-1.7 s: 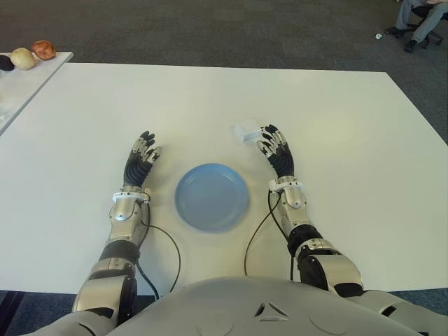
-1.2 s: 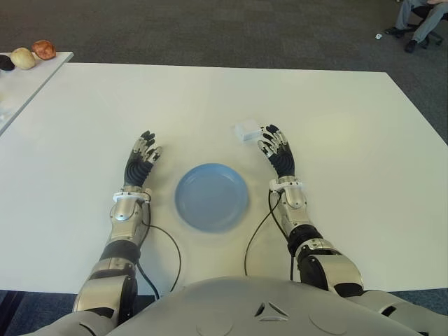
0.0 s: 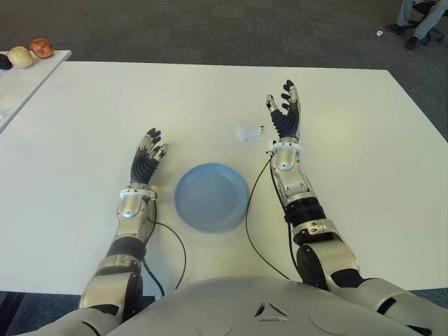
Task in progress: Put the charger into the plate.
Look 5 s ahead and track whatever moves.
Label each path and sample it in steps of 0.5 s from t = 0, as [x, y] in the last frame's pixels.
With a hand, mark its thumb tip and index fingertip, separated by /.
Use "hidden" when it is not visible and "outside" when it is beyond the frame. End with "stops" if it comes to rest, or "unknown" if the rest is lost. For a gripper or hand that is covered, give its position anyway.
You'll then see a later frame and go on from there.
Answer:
white charger: [248, 130] [248, 130] [248, 130] [248, 130] [248, 130] [248, 130] [247, 131] [248, 132] [251, 134] [255, 136] [261, 139]
right robot hand: [270, 96]/[288, 81] [255, 107]/[267, 84] [240, 119]/[246, 87] [233, 127]/[236, 93] [237, 131]/[239, 102] [238, 136]/[238, 107] [241, 144]/[240, 117] [245, 149]/[242, 122] [251, 151]/[246, 124] [257, 152]/[251, 126] [265, 155]/[257, 129]

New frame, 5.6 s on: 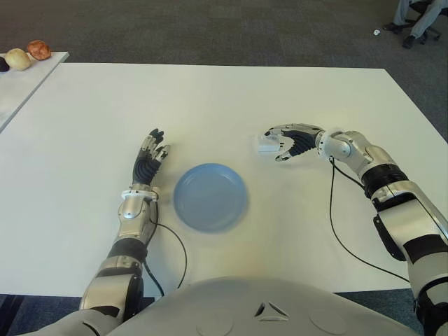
right robot hand: [276, 159]/[265, 134] [278, 161]/[267, 136] [278, 160]/[268, 133] [272, 152]/[267, 121] [264, 145]/[261, 110] [256, 148]/[256, 115] [248, 150]/[251, 121] [244, 152]/[250, 126] [247, 154]/[253, 130] [250, 153]/[257, 131] [254, 150]/[262, 129]

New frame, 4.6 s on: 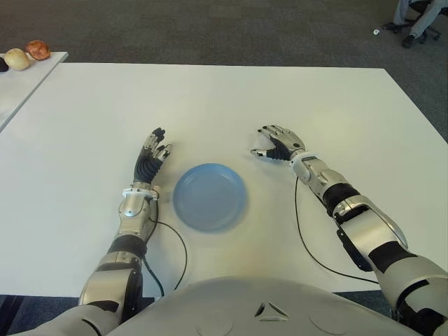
right robot hand: [251, 152]/[258, 130] [255, 149]/[262, 128] [258, 147]/[267, 125] [260, 147]/[269, 125] [261, 147]/[270, 126] [262, 147]/[271, 127] [261, 152]/[270, 129] [261, 155]/[269, 130] [261, 155]/[269, 130] [261, 155]/[268, 129] [260, 142]/[265, 118]

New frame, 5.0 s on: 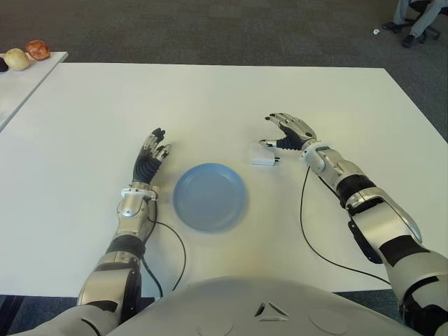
right robot hand: [260, 142]/[265, 118] [261, 136]/[266, 110] [261, 139]/[265, 114] [261, 145]/[263, 121] [262, 156]/[262, 132] [261, 165]/[260, 141] stops

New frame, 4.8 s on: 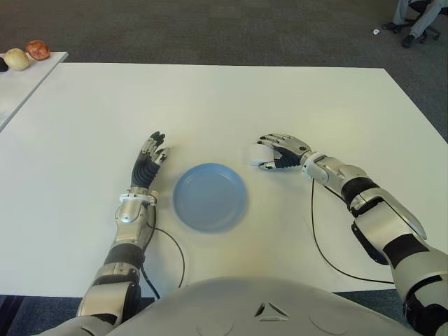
white charger: [262, 155] [263, 154] [264, 153] [265, 152] [265, 148] [265, 144] [260, 139] [249, 131] [237, 135] [232, 145] [227, 155]
right robot hand: [259, 166]/[258, 142] [261, 166]/[261, 141] [263, 165]/[265, 140] [265, 165]/[268, 139] [265, 162]/[268, 136] [265, 159]/[269, 132] [261, 155]/[264, 126] [251, 149]/[253, 116] [239, 155]/[239, 120] [235, 164]/[234, 129] [231, 173]/[229, 139]

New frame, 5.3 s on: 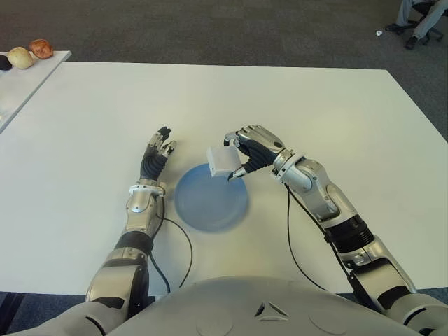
white charger: [224, 161] [222, 169] [220, 179] [216, 189] [212, 200] stops
right robot hand: [228, 178]/[226, 144] [227, 186]/[223, 152] [225, 195]/[221, 162] [223, 202]/[213, 167] [220, 208]/[206, 173] [221, 206]/[207, 171] [221, 186]/[209, 152] [233, 127]/[236, 100] [245, 117]/[257, 96] [248, 127]/[259, 108] [250, 134]/[262, 115]

